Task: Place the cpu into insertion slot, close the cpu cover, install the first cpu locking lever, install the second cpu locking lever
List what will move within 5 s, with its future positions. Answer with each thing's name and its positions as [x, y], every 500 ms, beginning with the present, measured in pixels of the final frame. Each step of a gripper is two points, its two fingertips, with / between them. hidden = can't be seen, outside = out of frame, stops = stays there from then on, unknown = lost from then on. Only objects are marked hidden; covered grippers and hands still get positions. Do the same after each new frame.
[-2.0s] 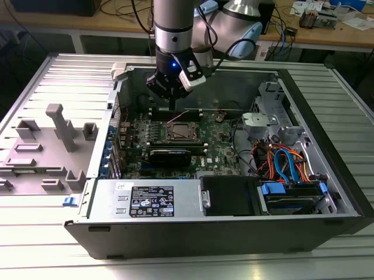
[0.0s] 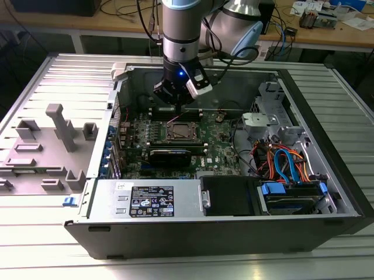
gripper: [178, 113]/[177, 113] [178, 113]/[177, 113] [178, 114]/[178, 114] [178, 114]/[178, 114] [178, 114]/[178, 114] [179, 114]/[179, 114] [181, 115]/[180, 115] [183, 116]/[183, 116] [185, 118]/[185, 118] [187, 120]/[187, 120] [187, 120]/[187, 120]

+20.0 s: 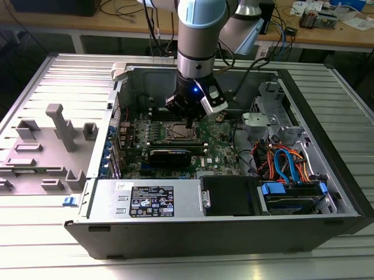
gripper: [189, 126]/[189, 126] [189, 125]/[189, 125] [189, 128]/[189, 128] [189, 129]/[189, 129] [189, 130]/[189, 130] [189, 130]/[189, 130] [189, 128]/[189, 128] [190, 130]/[189, 130] [190, 132]/[189, 132] stops

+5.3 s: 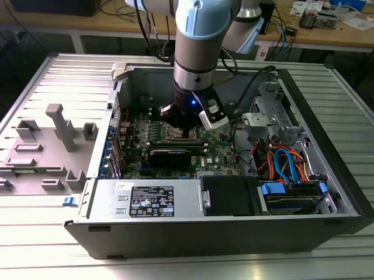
gripper: [186, 135]/[186, 135] [181, 136]/[181, 136] [173, 136]/[173, 136] [171, 137]/[171, 137] stops

